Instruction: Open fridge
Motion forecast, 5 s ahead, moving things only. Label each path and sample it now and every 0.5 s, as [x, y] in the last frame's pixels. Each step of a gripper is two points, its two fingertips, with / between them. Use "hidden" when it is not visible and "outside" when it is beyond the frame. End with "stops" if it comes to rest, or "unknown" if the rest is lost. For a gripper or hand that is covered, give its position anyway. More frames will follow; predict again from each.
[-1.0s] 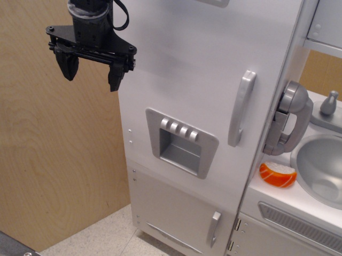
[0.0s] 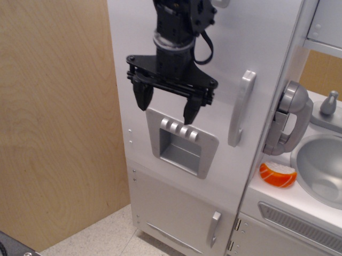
white fridge door with dispenser: [196, 92] [196, 92] [196, 92] [196, 92] [196, 92] [191, 95] [184, 100] stops
black gripper: [143, 110]/[187, 124] [192, 109]/[234, 127] [215, 106]/[255, 126] [223, 110]/[246, 121] [228, 113]/[241, 118] [200, 122]/[219, 131] [157, 134]/[189, 149] [196, 154]/[234, 181] [253, 165]/[293, 199] [252, 150]/[291, 182] [251, 135]/[289, 164]

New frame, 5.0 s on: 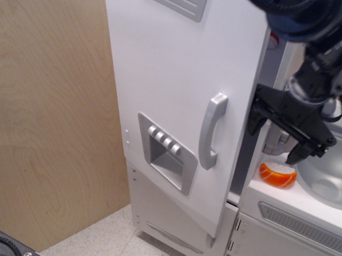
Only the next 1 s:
white fridge door with dispenser: [184, 100] [158, 107] [114, 125]
black gripper: [251, 135]/[289, 164] [205, 136]/[244, 166] [136, 133]/[178, 161]

